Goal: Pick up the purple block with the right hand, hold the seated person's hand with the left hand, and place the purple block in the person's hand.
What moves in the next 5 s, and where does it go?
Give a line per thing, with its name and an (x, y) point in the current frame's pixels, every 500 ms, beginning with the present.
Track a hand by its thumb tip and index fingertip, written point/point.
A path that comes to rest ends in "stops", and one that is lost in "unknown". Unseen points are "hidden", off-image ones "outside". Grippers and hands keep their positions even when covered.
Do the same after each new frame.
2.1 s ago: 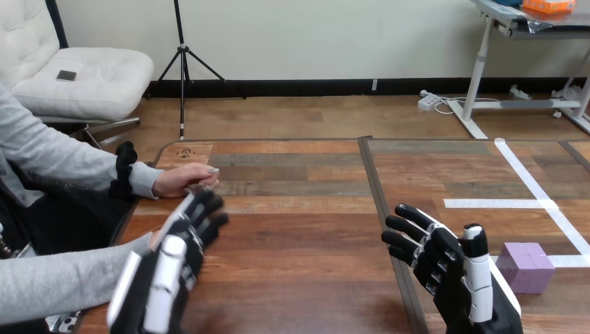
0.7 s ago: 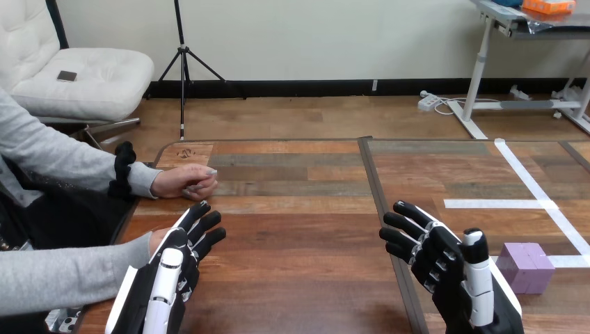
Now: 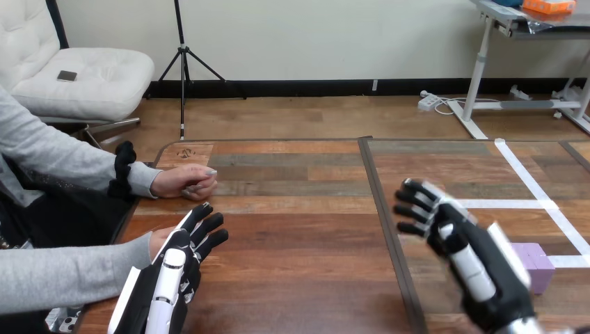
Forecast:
left robot hand: (180, 233)/(207, 204) (181, 231)/(207, 203) (182, 228)/(210, 199) (182, 228)/(211, 200) (182, 229)/(212, 201) (183, 229)/(213, 202) (183, 229)/(215, 203) (185, 229)/(219, 205) stops
right robot hand: (443, 227)/(406, 183) (467, 200)/(443, 148) (501, 171)/(482, 114) (509, 170)/(501, 123) (518, 170)/(521, 131) (514, 187)/(531, 152) (500, 216)/(535, 180) (493, 243)/(536, 204) (495, 244)/(541, 203) (495, 246)/(543, 203) (493, 253)/(539, 206)

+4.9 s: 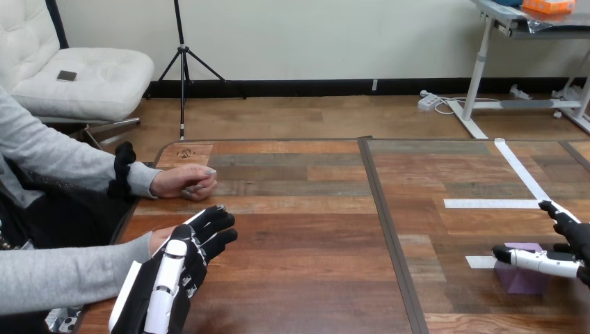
purple block: (525, 268) (532, 266) (540, 265) (538, 264) (536, 263) (537, 266) (542, 273) (547, 278) stops
right robot hand: (493, 251)/(540, 205) (494, 262)/(533, 209) (495, 272)/(524, 212) (499, 283)/(516, 218) (504, 291)/(509, 226) (507, 290)/(508, 233) (509, 278)/(514, 236) (511, 266)/(522, 231) (507, 259)/(519, 226) (501, 253)/(512, 220) (499, 251)/(510, 218)

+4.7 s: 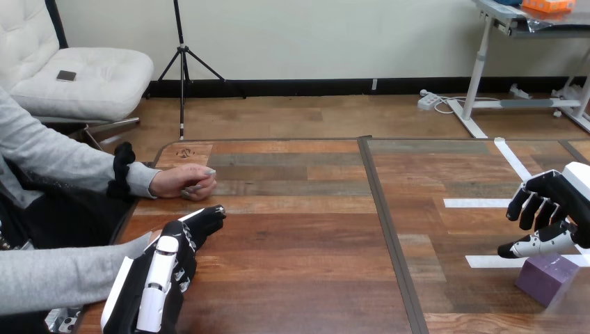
right robot hand: (499, 251)/(510, 218) (499, 251)/(509, 218) (500, 252)/(509, 218) (494, 257)/(501, 218) (487, 261)/(489, 218) (500, 262)/(499, 217) (511, 263)/(507, 217) (513, 270)/(506, 221) (523, 272)/(515, 222) (526, 273)/(519, 223) (530, 274)/(524, 223)

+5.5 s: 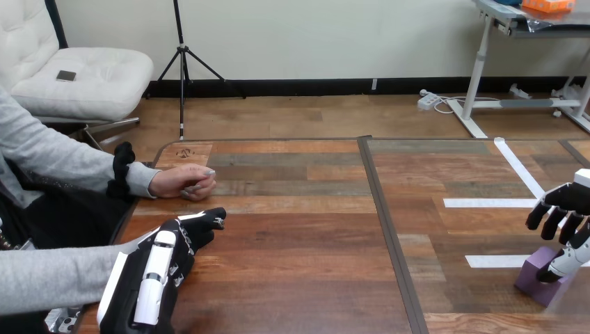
purple block: (545, 277) (544, 277) (544, 278) (547, 281) (550, 281) (549, 280) (546, 278) (544, 276) (523, 269) (505, 257) (483, 251)
right robot hand: (537, 276)/(531, 227) (541, 283)/(536, 236) (545, 288)/(539, 244) (547, 293)/(542, 250) (548, 294)/(542, 250) (545, 293)/(541, 249) (543, 291)/(538, 247) (540, 290)/(536, 245) (518, 283)/(514, 238) (501, 269)/(501, 225) (479, 267)/(481, 221)

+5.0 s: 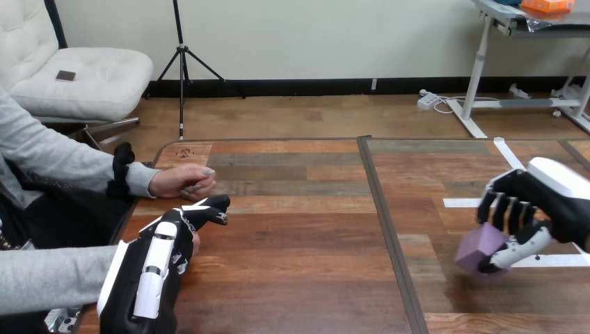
purple block: (483, 251) (468, 247) (454, 242) (447, 236) stops
left robot hand: (172, 213)/(226, 219) (176, 214)/(227, 220) (179, 209)/(223, 213) (183, 200)/(210, 192) (193, 212)/(192, 179) (194, 227)/(180, 165) (195, 243)/(168, 151) (186, 260)/(162, 158) (170, 277)/(160, 181) (150, 295)/(149, 204) (138, 303)/(138, 216)
right robot hand: (479, 267)/(481, 221) (464, 264)/(465, 217) (452, 259)/(451, 212) (445, 254)/(443, 206) (443, 255)/(441, 207) (443, 256)/(440, 208) stops
person's right hand (nearer): (197, 227)/(197, 240) (198, 227)/(198, 240) (201, 227)/(198, 241) (204, 226)/(198, 242) (205, 229)/(199, 243) (207, 232)/(201, 246) (209, 236)/(202, 249) (213, 239)/(206, 252) (218, 242)/(210, 254) (221, 245)/(212, 257) (225, 246)/(215, 257)

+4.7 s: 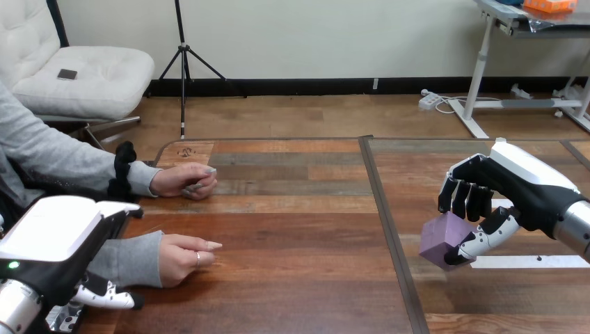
left robot hand: (142, 302)/(142, 213) (136, 304)/(136, 218) (129, 308)/(134, 223) (123, 309)/(129, 225) (123, 304)/(128, 224) (129, 298)/(131, 223) (138, 291)/(135, 224) (147, 287)/(138, 224) (149, 282)/(138, 223) (153, 277)/(139, 222) (155, 274)/(141, 222)
person's right hand (nearer): (222, 245)/(213, 257) (227, 246)/(217, 257) (227, 247)/(217, 258) (230, 247)/(220, 258) (233, 248)/(223, 259) (235, 248)/(224, 259) (236, 249)/(225, 260) (237, 249)/(226, 259) (238, 244)/(227, 255) (239, 237)/(228, 248) (240, 232)/(230, 244)

